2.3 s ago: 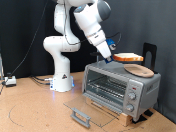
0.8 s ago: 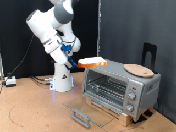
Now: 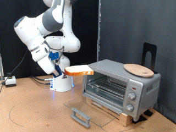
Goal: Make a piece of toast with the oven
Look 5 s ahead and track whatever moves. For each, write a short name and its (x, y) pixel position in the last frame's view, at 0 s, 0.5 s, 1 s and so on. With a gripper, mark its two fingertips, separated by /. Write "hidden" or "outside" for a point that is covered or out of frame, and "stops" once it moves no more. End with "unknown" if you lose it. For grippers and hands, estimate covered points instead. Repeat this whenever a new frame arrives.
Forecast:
slice of bread: (79, 70) (82, 84) (92, 86) (102, 86) (109, 85) (112, 84) (111, 83) (110, 84) (109, 85) stops
fork with blue grip block: (57, 71) (61, 85) (73, 88) (85, 88) (94, 85) (96, 81) (91, 79) (86, 79) (81, 78) (79, 73) (77, 67)
gripper: (57, 74)/(57, 71) (61, 88)/(60, 84) (74, 93)/(72, 89) (86, 91)/(83, 87) (97, 86)/(93, 83) (98, 83)/(94, 82) (94, 81)/(89, 80) (88, 81)/(84, 79) (83, 81)/(79, 80) (79, 80)/(75, 78) (78, 75)/(75, 75)

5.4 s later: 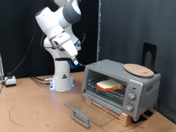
fork with blue grip block: (75, 62) (79, 58) (90, 54) (97, 54) (103, 56) (107, 60) stops
gripper: (76, 64)/(74, 64) (80, 59)/(77, 59) (93, 55)/(88, 55) (101, 53)/(96, 53) (106, 57)/(102, 56) (111, 57)/(106, 56) (114, 56)/(105, 55) (114, 48)/(105, 49) (111, 48)/(103, 50) (98, 55)/(92, 57) (91, 59)/(87, 60)

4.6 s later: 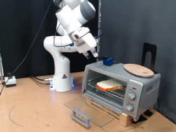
gripper: (95, 57)/(90, 58) (90, 59)/(88, 59) (70, 62)/(75, 59) (64, 63)/(70, 59) (78, 58)/(74, 57) (78, 56)/(74, 56) (73, 63)/(76, 56) (71, 66)/(75, 55) (61, 72)/(67, 58) (49, 80)/(56, 66) (48, 81)/(54, 67)

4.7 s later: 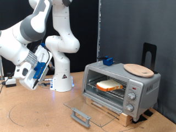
glass oven door with grey handle: (91, 111) (91, 111) (91, 111) (91, 111) (91, 111) (92, 108) (93, 101) (97, 94) (103, 88) (105, 87) (106, 86)
gripper: (45, 85)/(53, 71) (49, 82)/(55, 66) (50, 89)/(55, 73) (51, 97)/(55, 82) (60, 107)/(64, 93) (68, 104)/(71, 90) (70, 91)/(70, 77) (78, 86)/(78, 72) (84, 79)/(83, 65) (81, 77)/(82, 63) (71, 83)/(74, 70)

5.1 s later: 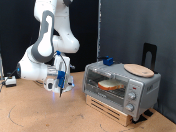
gripper: (71, 83)/(74, 70) (81, 83)/(83, 69) (90, 90)/(92, 75) (96, 89)/(97, 73) (102, 94)/(105, 79) (110, 98)/(111, 82) (116, 111)/(117, 94) (122, 121)/(124, 104) (127, 120)/(128, 104) (128, 119)/(129, 102) (128, 117)/(129, 101)

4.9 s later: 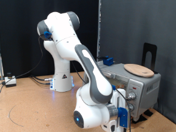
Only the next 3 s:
gripper: (128, 117)/(129, 101) (129, 115)/(129, 101) (129, 111)/(129, 106) (129, 109)/(129, 107) (130, 109)/(129, 107) (130, 110)/(130, 107) (126, 111)/(125, 98)

